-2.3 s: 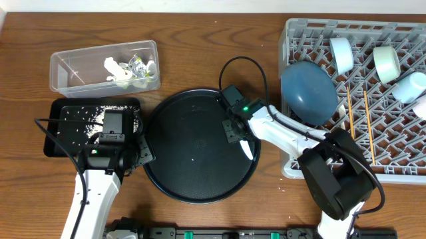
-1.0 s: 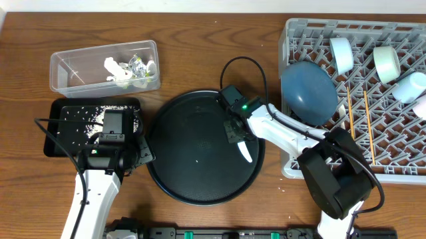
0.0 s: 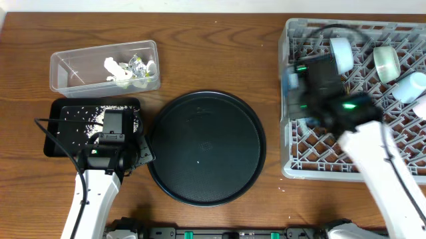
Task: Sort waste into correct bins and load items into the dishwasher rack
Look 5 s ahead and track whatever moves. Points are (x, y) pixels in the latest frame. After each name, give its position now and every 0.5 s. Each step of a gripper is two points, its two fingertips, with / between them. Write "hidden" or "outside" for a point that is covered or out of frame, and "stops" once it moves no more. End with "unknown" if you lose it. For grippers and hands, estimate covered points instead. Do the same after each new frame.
light blue plastic utensil: hidden hidden hidden (372, 121) (368, 121) (360, 123) stops
robot's left gripper: (126, 157)/(147, 149) (126, 157)/(147, 149) (126, 157)/(147, 149) (126, 157)/(147, 150) (126, 157)/(147, 150) (126, 157)/(147, 150) (125, 156)/(148, 148) (132, 130)/(166, 125) (127, 139)/(162, 136) (117, 154)/(154, 148) (114, 162)/(150, 156)
robot's right gripper: (301, 98)/(301, 98) (372, 102)/(372, 102) (374, 108)/(374, 108) (378, 116)/(378, 116) (379, 115)/(379, 115) (365, 113)/(382, 113) (345, 106)/(380, 111) (333, 79)/(365, 82) (332, 105)/(365, 114) (335, 120)/(372, 126) (331, 147)/(369, 153)

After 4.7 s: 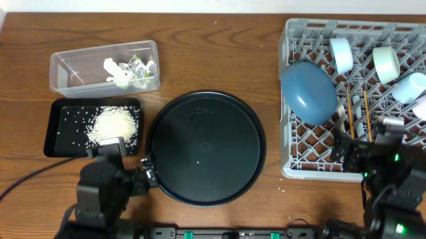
robot's left gripper: (116, 161)/(152, 155) (114, 162)/(150, 156) (114, 162)/(150, 156) (114, 162)/(150, 156) (115, 162)/(150, 157) (115, 162)/(151, 157) (115, 162)/(151, 157) (115, 162)/(151, 157) (115, 162)/(151, 157) (108, 163)/(144, 156) (102, 137)/(137, 131)
robot's right gripper: (337, 131)/(376, 136) (326, 157)/(364, 164) (323, 166)/(359, 173) (310, 172)/(347, 169) (314, 135)/(357, 128) (303, 139)/(341, 132) stops

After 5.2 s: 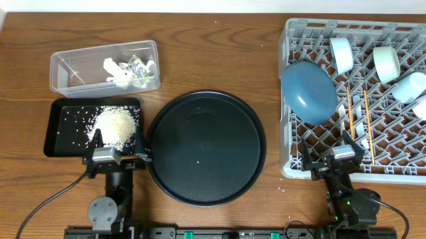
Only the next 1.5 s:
robot's left gripper: (100, 130)/(137, 126) (110, 138)/(145, 135) stops

